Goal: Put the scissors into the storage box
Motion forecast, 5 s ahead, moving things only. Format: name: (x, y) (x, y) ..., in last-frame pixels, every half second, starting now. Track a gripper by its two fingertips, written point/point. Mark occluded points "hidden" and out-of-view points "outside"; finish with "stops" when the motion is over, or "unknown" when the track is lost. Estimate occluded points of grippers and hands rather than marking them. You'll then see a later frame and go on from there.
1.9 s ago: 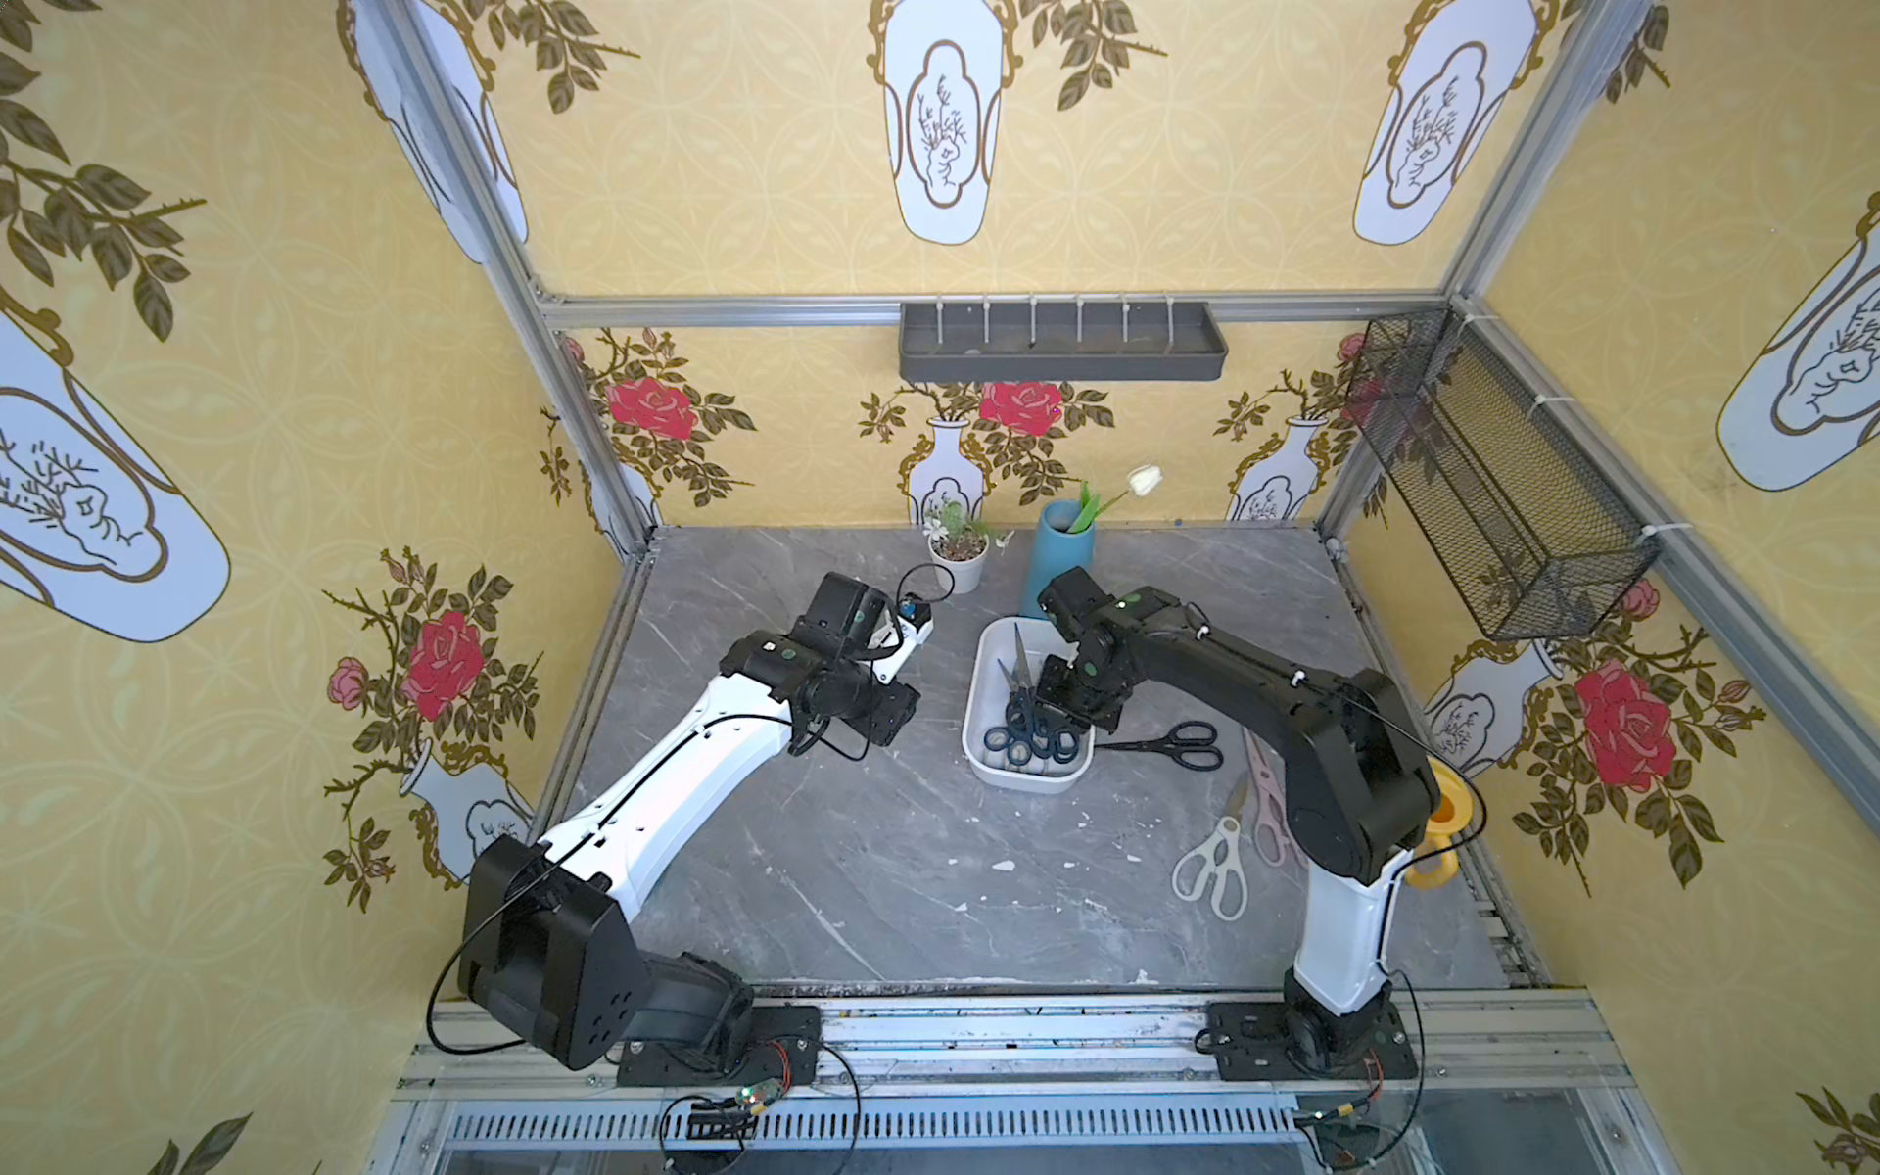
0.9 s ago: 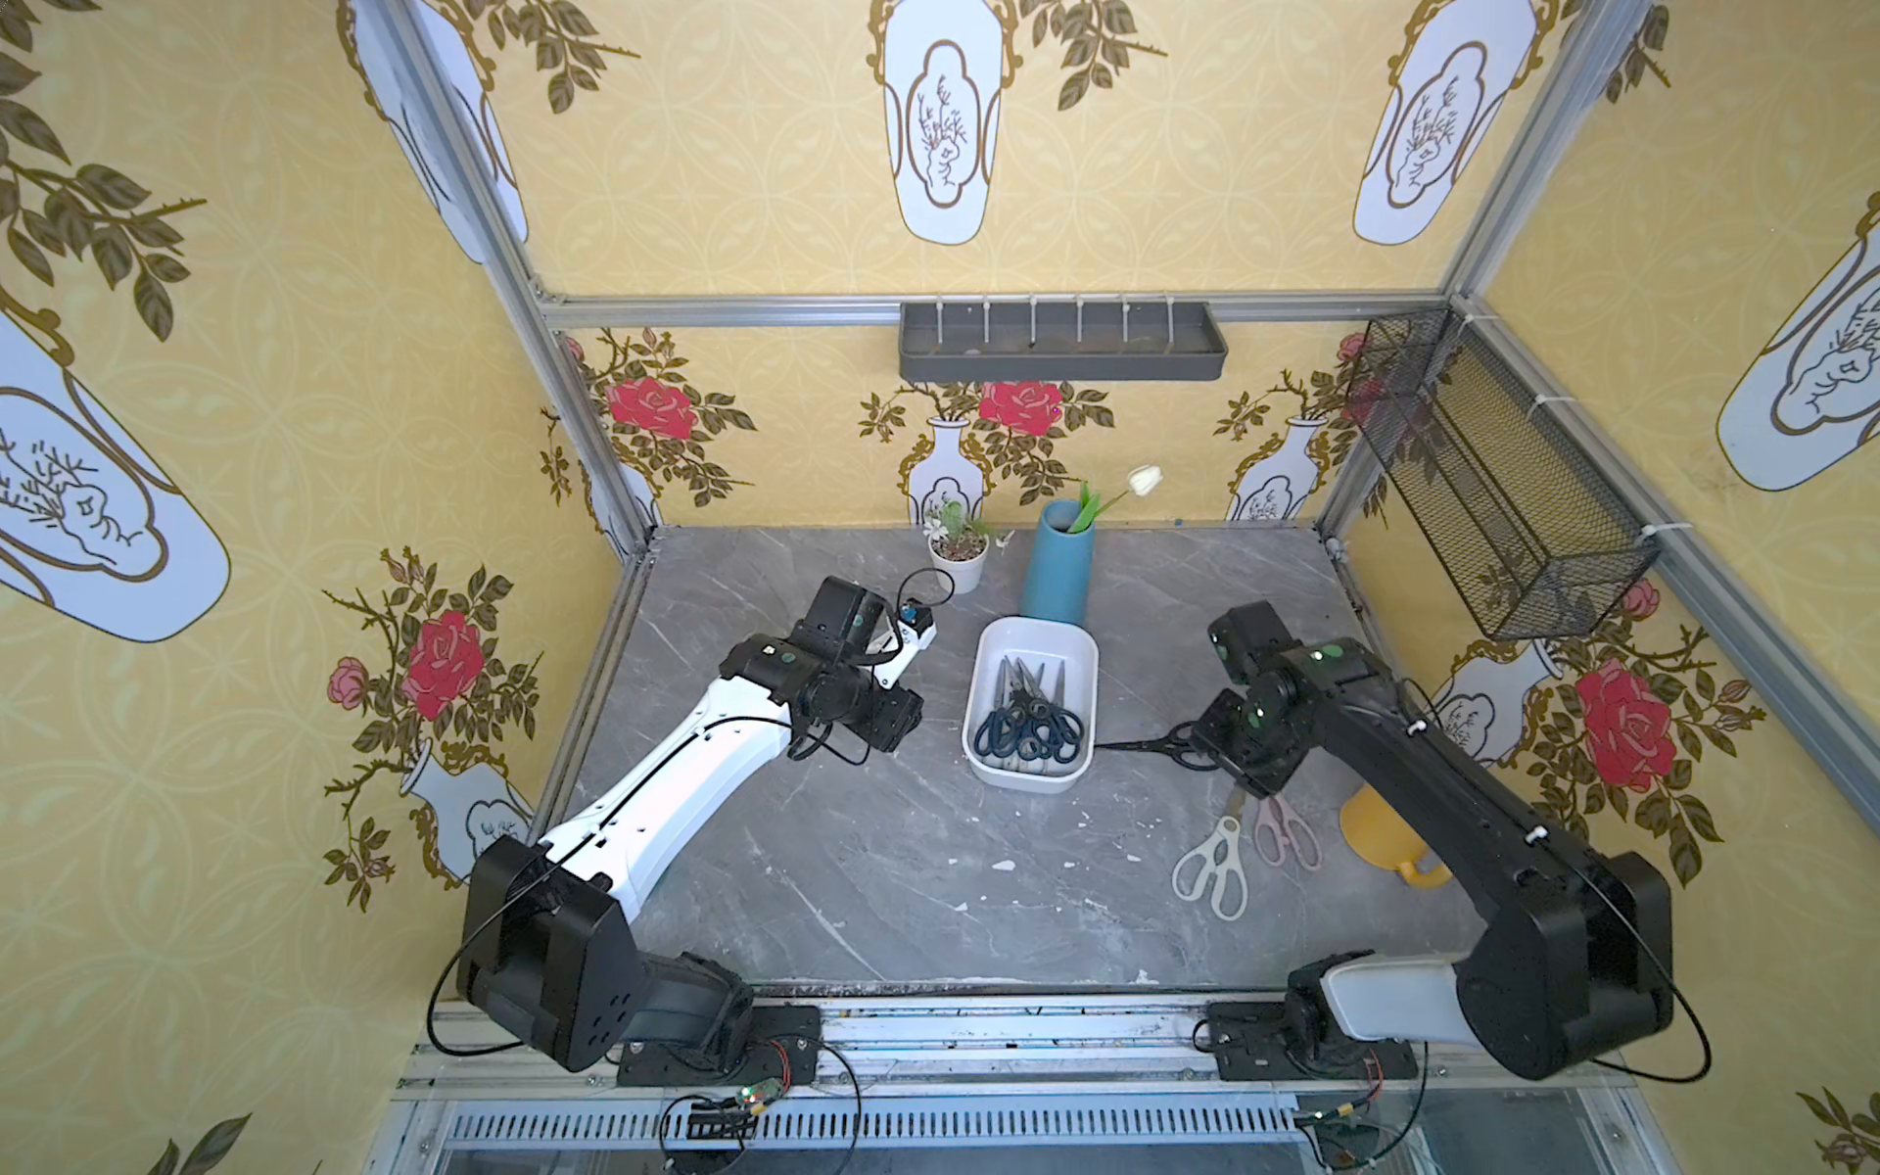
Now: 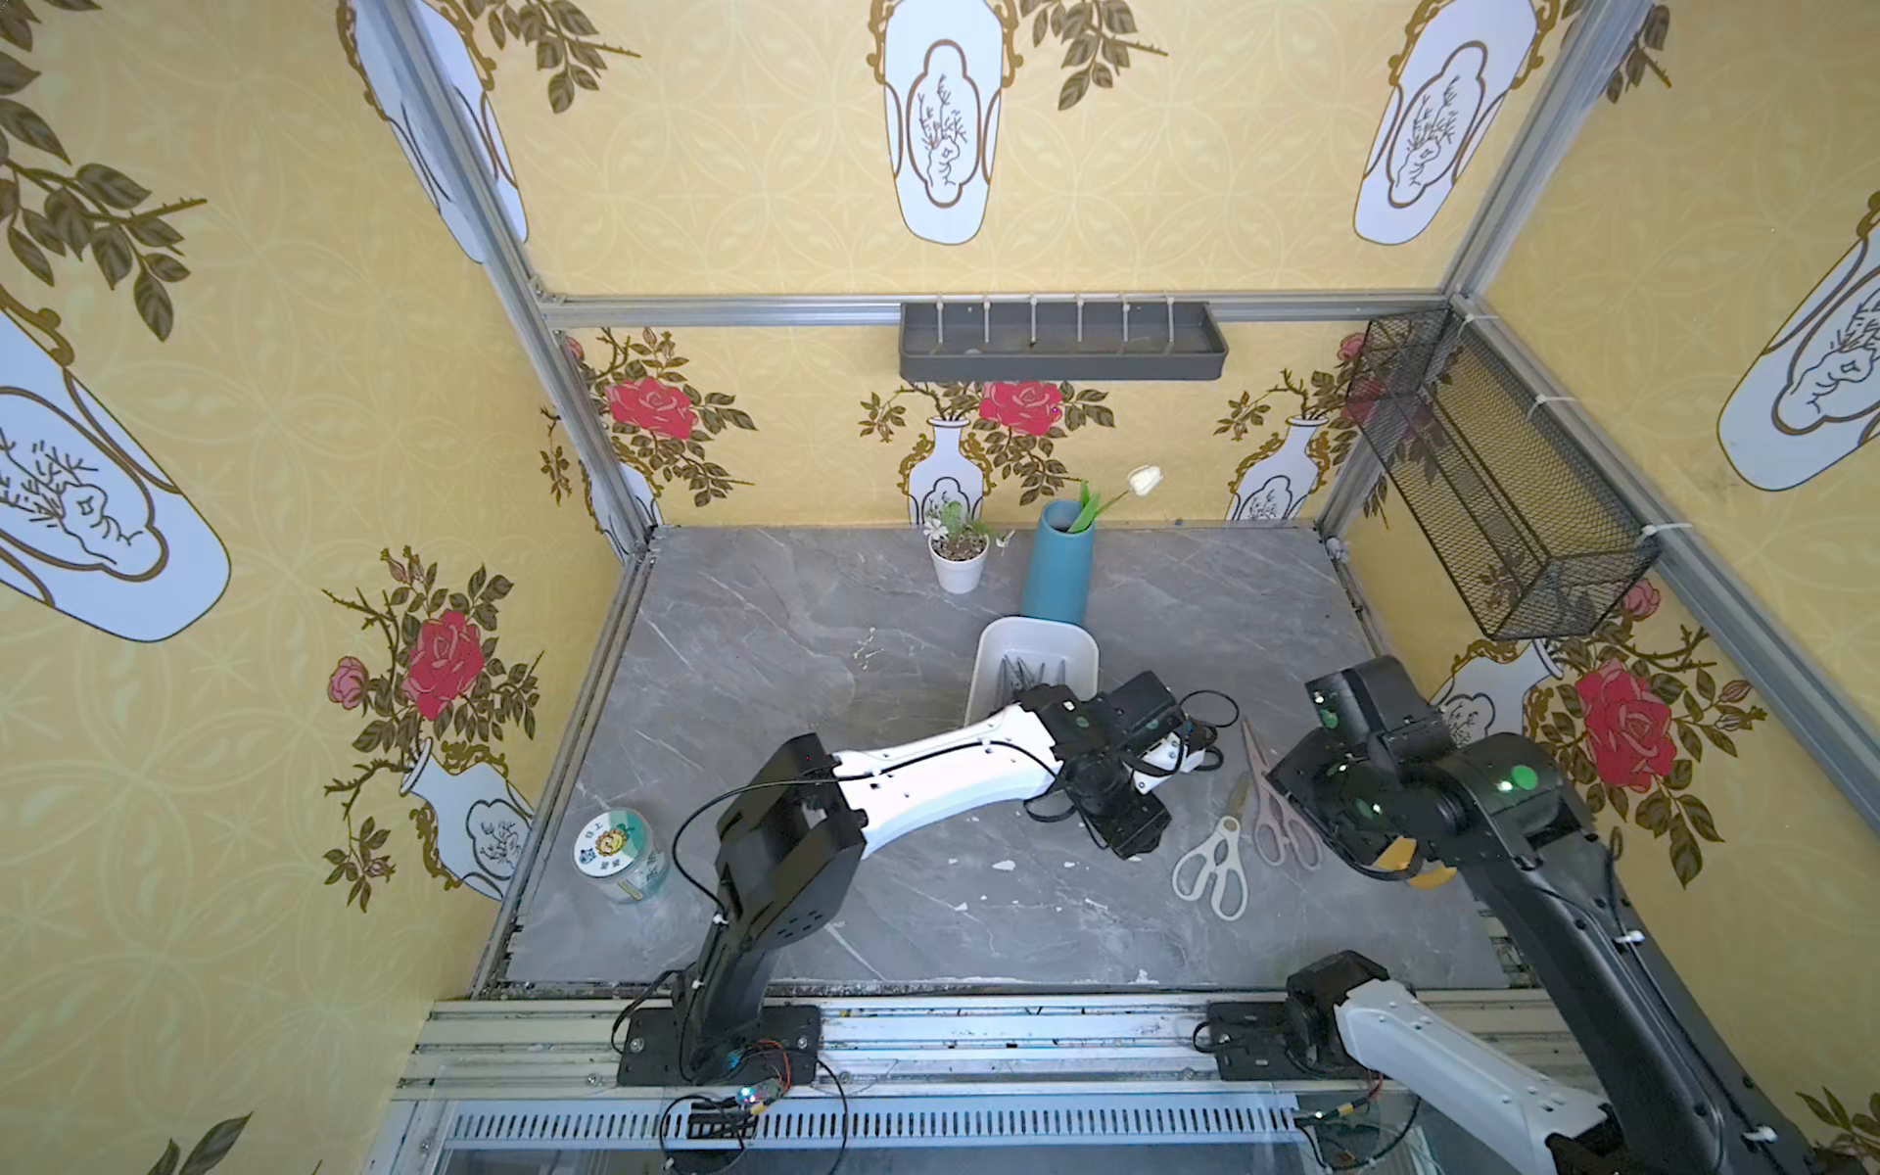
white-handled scissors: (1216, 855) (1216, 855) (1215, 855) (1213, 855) (1181, 848) (1142, 839) (1134, 837) (1134, 837) (1134, 839) (1134, 830) (1118, 786)
robot's left gripper: (1124, 814)/(1153, 847) (1177, 836)/(1207, 867) (1167, 851)/(1189, 875) (1181, 856)/(1184, 860) (1147, 822)/(1151, 827) (1113, 770)/(1115, 773) (984, 697)/(1003, 711) (902, 742)/(921, 754) (893, 746)/(912, 760) stops
robot's right gripper: (1279, 775)/(1316, 813) (1376, 807)/(1410, 850) (1381, 848)/(1410, 891) (1379, 856)/(1407, 900) (1379, 850)/(1408, 893) (1361, 833)/(1391, 875) (1182, 829)/(1222, 854) (1141, 863)/(1166, 875) (1146, 864)/(1168, 873) (1160, 868)/(1160, 868) (1144, 820)/(1147, 821)

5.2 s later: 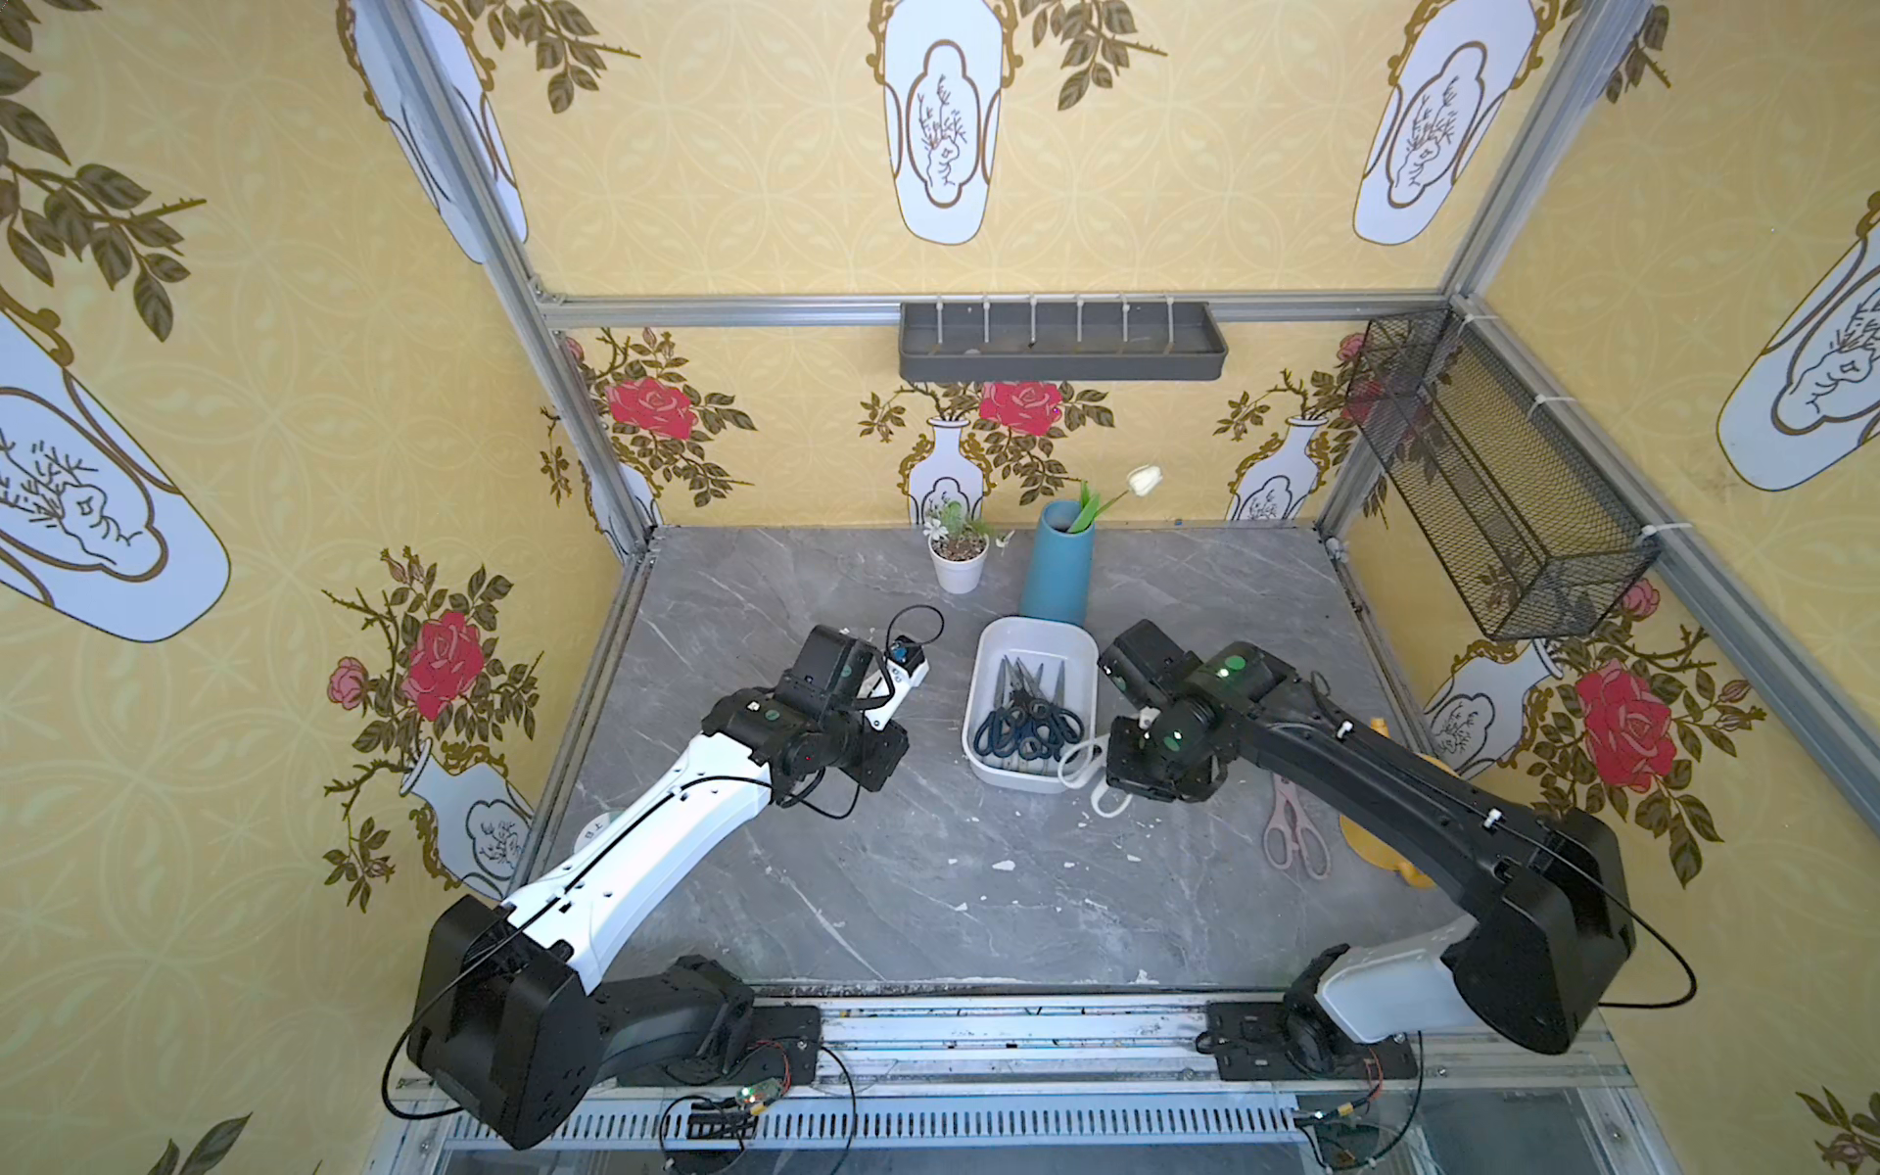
white-handled scissors: (1110, 767) (1041, 717) (1022, 708) stops
black scissors: hidden (1169, 737) (1166, 737) (1166, 737) (1167, 741) (1172, 771) (1139, 800) (1137, 802) (1134, 799) (1131, 767) (1043, 673)
robot's right gripper: (1129, 786)/(1132, 787) (1066, 720)/(1068, 720) (1047, 685)/(1083, 684) (1208, 681)/(1237, 702) (1172, 681)/(1194, 689) (1164, 745)/(1188, 754) (1123, 781)/(1156, 798) (1152, 811)/(1179, 821) (1149, 832)/(1160, 835) (1147, 793)/(1150, 794) (1062, 693)/(1065, 694)

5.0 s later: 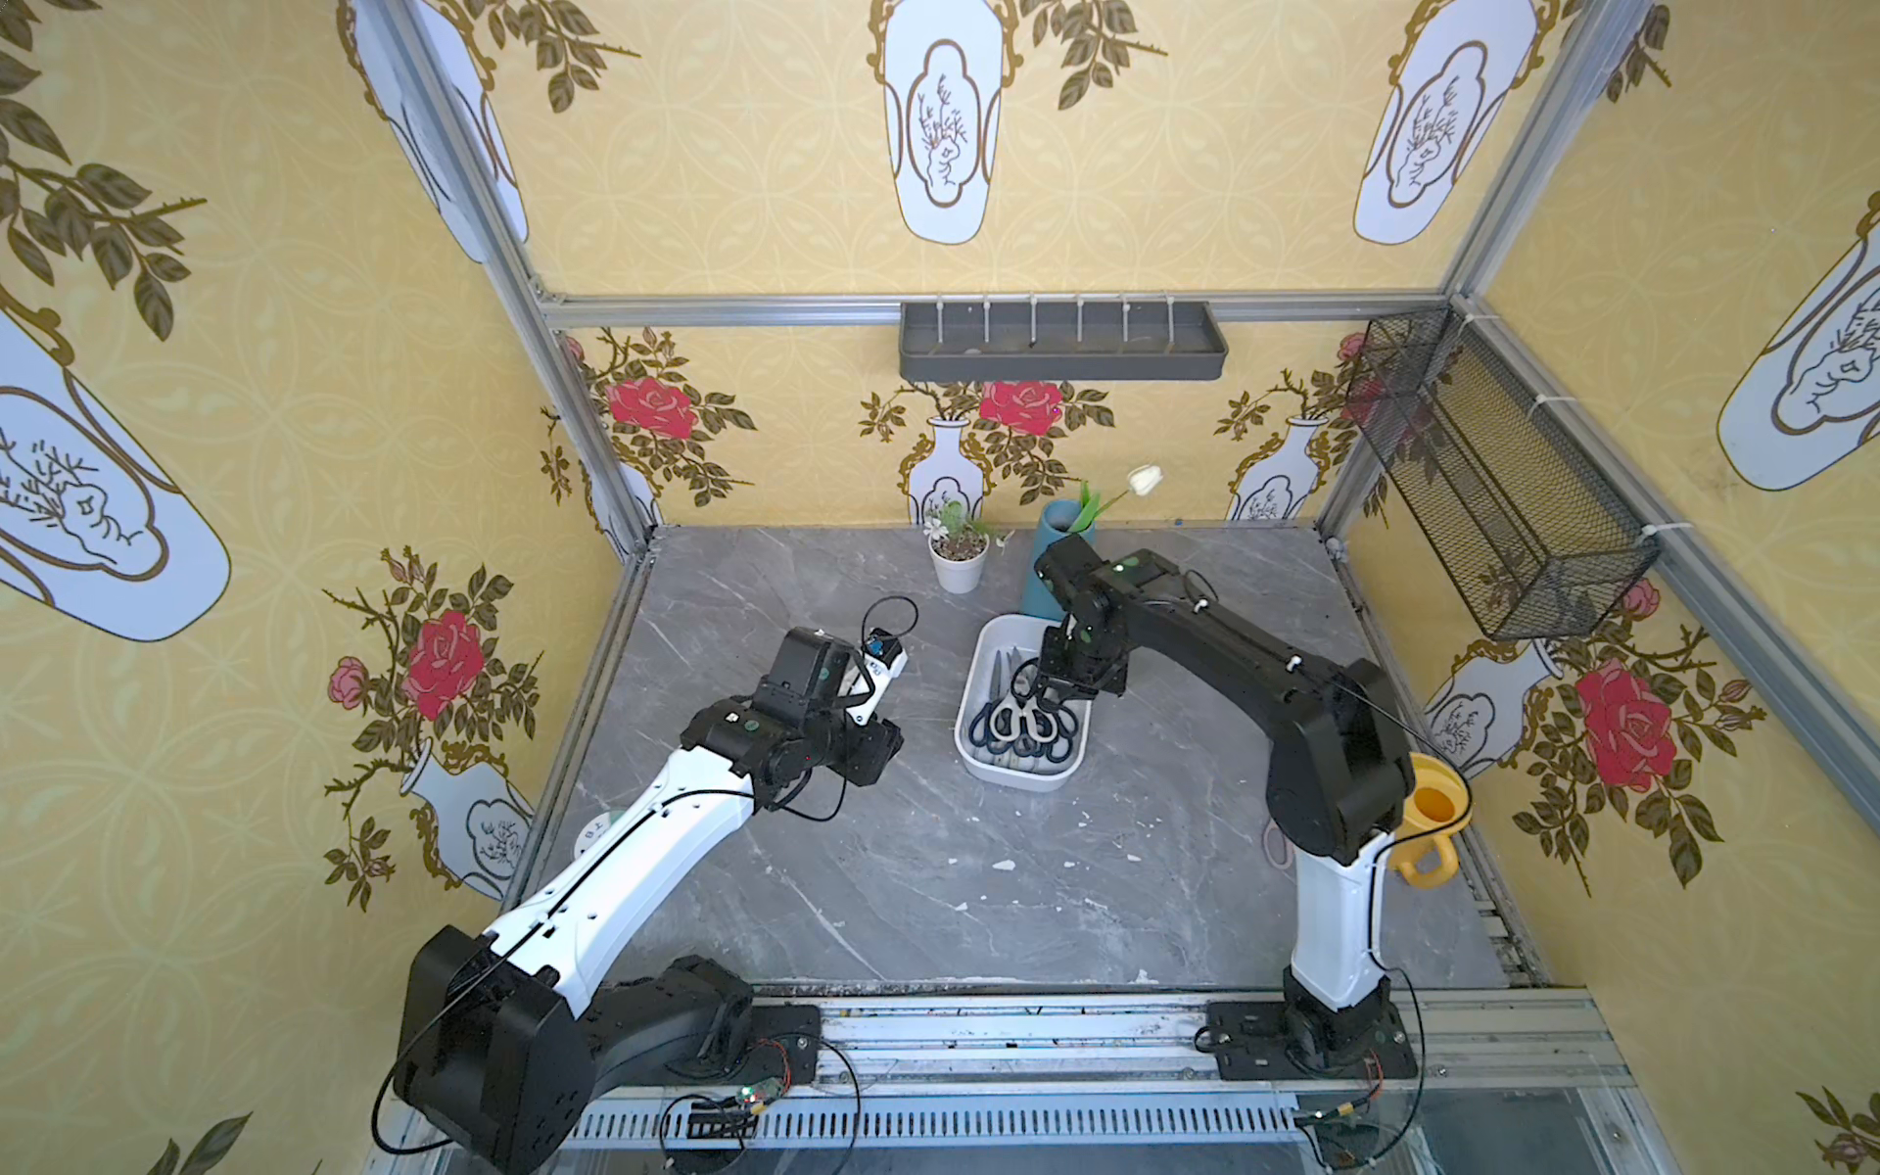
pink scissors: (1289, 814) (1289, 814) (1289, 814) (1289, 814) (1289, 814) (1289, 814) (1289, 814) (1289, 814) (1289, 814) (1287, 819) (1232, 745)
robot's right gripper: (1062, 693)/(1065, 694) (1070, 711)/(1091, 714) (1205, 750)/(1251, 780) (1075, 666)/(1104, 679) (1062, 644)/(1083, 651) (1027, 666)/(1047, 671) (1091, 673)/(1122, 682) (1264, 814)/(1292, 838) (1256, 825)/(1277, 844) (1257, 838)/(1258, 840) (1207, 757)/(1209, 759)

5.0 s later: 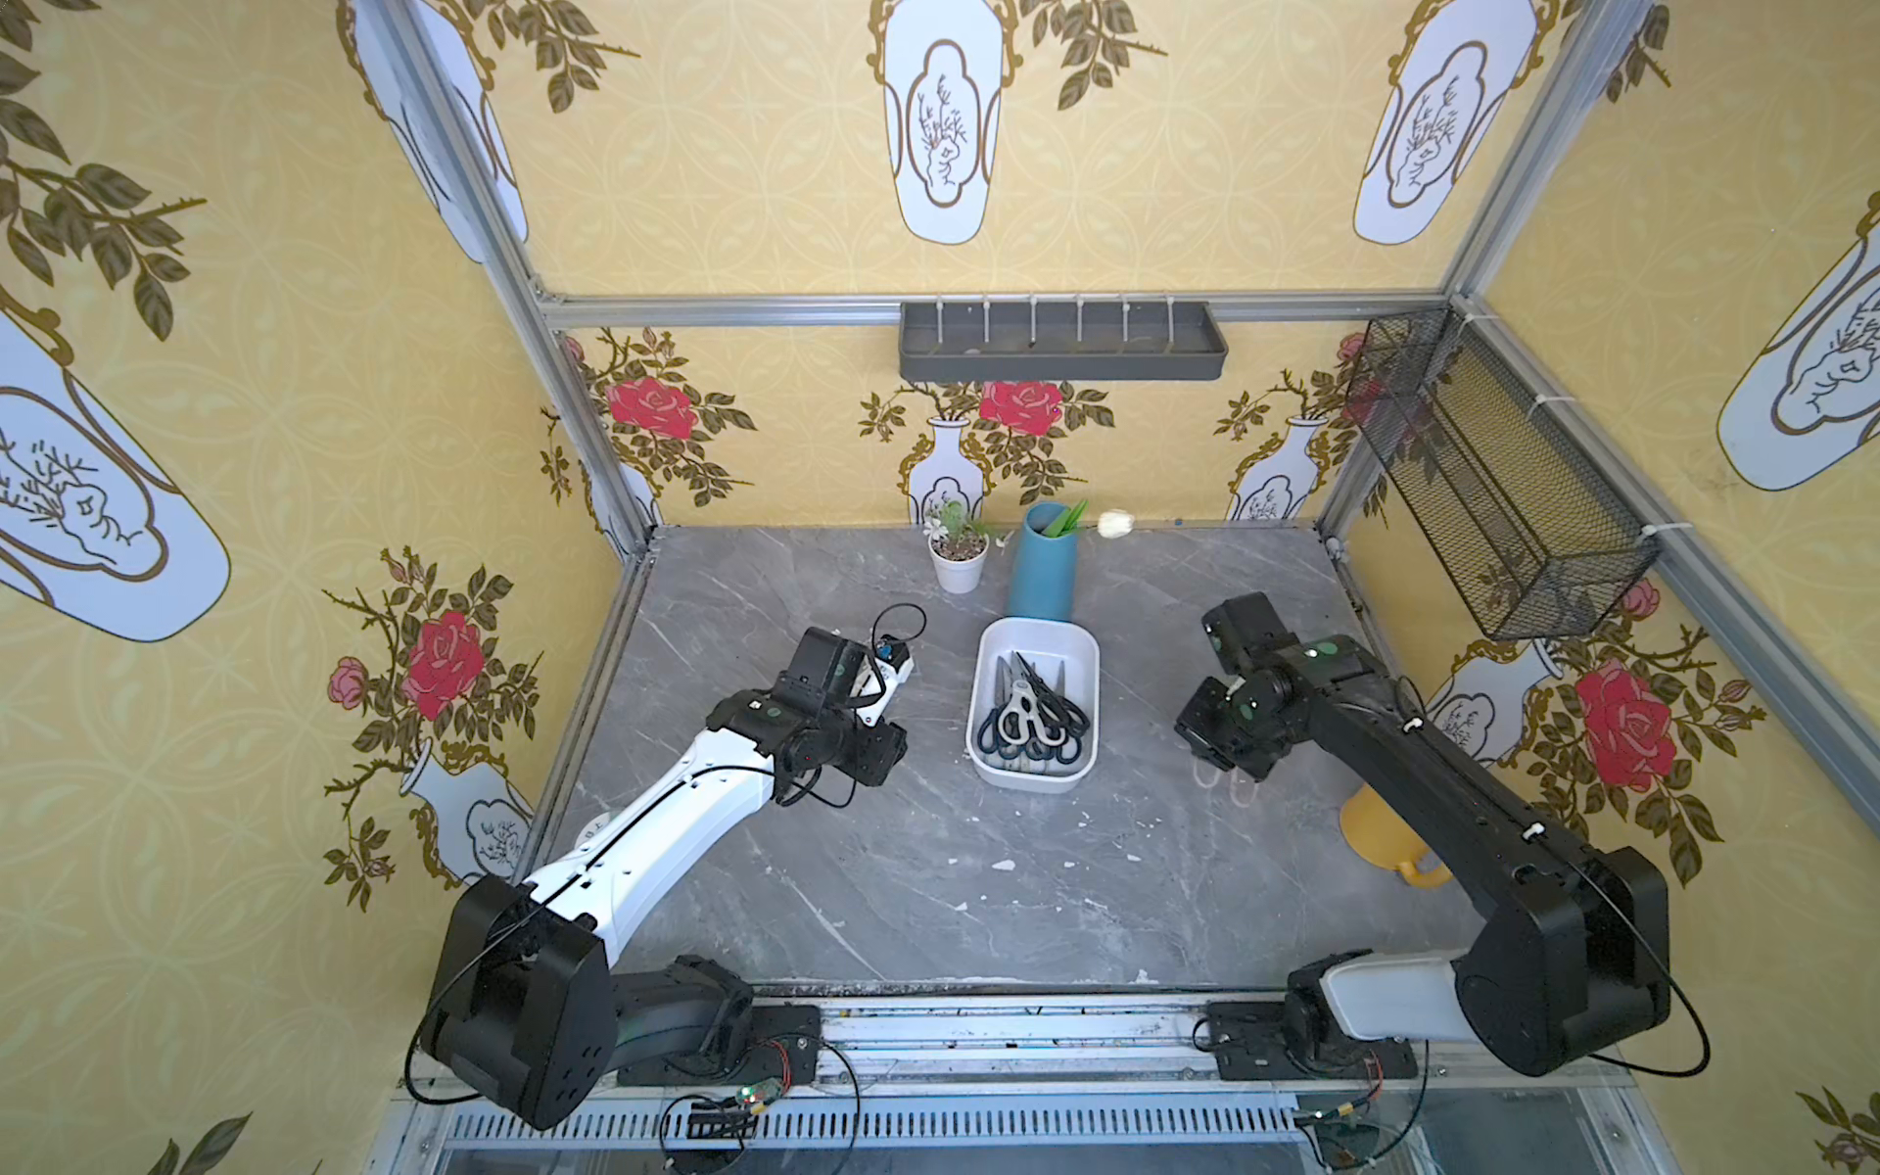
pink scissors: (1228, 740) (1063, 711) (1019, 711) (1000, 709) stops
robot's left gripper: (868, 730)/(903, 750) (864, 726)/(899, 748) (860, 725)/(897, 747) (865, 717)/(908, 743) (869, 714)/(912, 739) (864, 723)/(906, 747) (862, 726)/(904, 750) (860, 728)/(904, 753) (770, 713)/(843, 725) (725, 732)/(799, 729) (715, 743)/(790, 740)
robot's right gripper: (1196, 750)/(1198, 752) (1008, 705)/(1010, 707) (969, 691)/(997, 707) (1027, 682)/(1046, 693) (1012, 657)/(1033, 668) (998, 667)/(1011, 673) (1018, 676)/(1025, 680) (1042, 673)/(1062, 684) (1155, 666)/(1222, 702) (1216, 682)/(1288, 696) (1247, 710)/(1317, 724)

